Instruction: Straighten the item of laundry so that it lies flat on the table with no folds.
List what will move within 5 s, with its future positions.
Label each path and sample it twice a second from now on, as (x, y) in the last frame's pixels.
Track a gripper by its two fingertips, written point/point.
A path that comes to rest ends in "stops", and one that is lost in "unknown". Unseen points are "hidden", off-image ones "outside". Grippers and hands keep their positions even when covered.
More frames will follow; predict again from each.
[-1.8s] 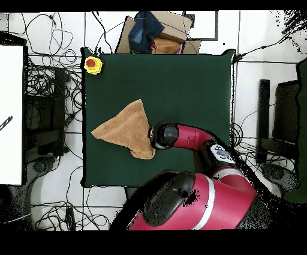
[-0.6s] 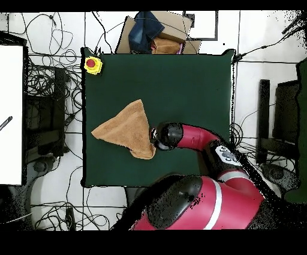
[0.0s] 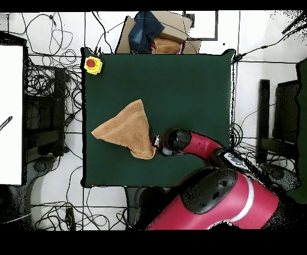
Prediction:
tan towel: (129, 130) (129, 130) (125, 132) (124, 134) stops
gripper: (155, 145)/(162, 147) (148, 140)/(154, 143) (140, 143)/(146, 145) (138, 149)/(145, 151) (138, 149)/(145, 149) (139, 146)/(146, 146) (140, 145)/(147, 145) (143, 149)/(151, 148) (149, 148)/(156, 148) (150, 150)/(157, 149) (150, 151)/(157, 151)

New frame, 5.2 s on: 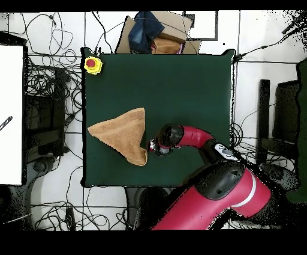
gripper: (150, 151)/(157, 151) (150, 150)/(157, 151) (150, 150)/(157, 151) (150, 150)/(157, 151) (150, 150)/(157, 151) (151, 149)/(157, 151) (150, 150)/(157, 151) (150, 150)/(157, 151) (149, 151)/(156, 152) (141, 160)/(148, 160) (134, 161)/(141, 161)

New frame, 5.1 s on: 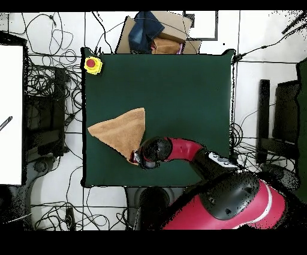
gripper: (133, 160)/(140, 160) (131, 159)/(138, 158) (134, 161)/(142, 161) (136, 161)/(144, 161) (138, 159)/(145, 159) (141, 159)/(148, 159) (144, 159)/(151, 160) (146, 157)/(153, 158) (147, 155)/(154, 155) (146, 154)/(153, 155) (142, 156)/(150, 156)

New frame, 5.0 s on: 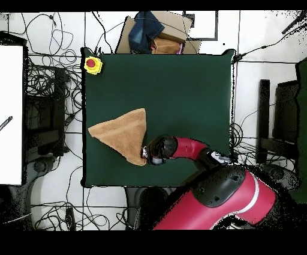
gripper: (142, 156)/(150, 156) (140, 154)/(147, 154) (140, 151)/(147, 152) (141, 150)/(148, 150) (142, 150)/(150, 150) (143, 150)/(151, 150) (147, 151)/(154, 152) stops

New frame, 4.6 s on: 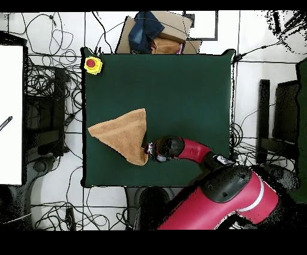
gripper: (146, 151)/(153, 153) (146, 151)/(153, 153) (146, 151)/(152, 152) (146, 150)/(152, 152) (145, 150)/(151, 152) (145, 150)/(151, 152) (144, 150)/(150, 152) (142, 150)/(149, 152) (141, 150)/(148, 152) (141, 151)/(146, 152) (143, 151)/(143, 151)

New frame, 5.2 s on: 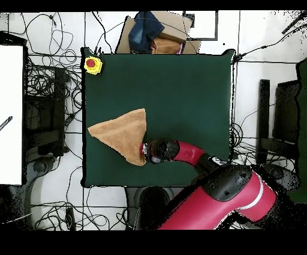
tan towel: (125, 134) (125, 134) (124, 133) (126, 133) (128, 133) (131, 133) (136, 132) (142, 132) (146, 132) stops
gripper: (143, 151)/(143, 151) (140, 150)/(140, 150) (144, 148)/(144, 148) (157, 150)/(157, 150) (161, 149)/(161, 149) (168, 144)/(168, 144) (175, 137)/(175, 137) (182, 132)/(182, 132) (184, 132)/(184, 132) (184, 132)/(186, 132) (184, 132)/(187, 133)

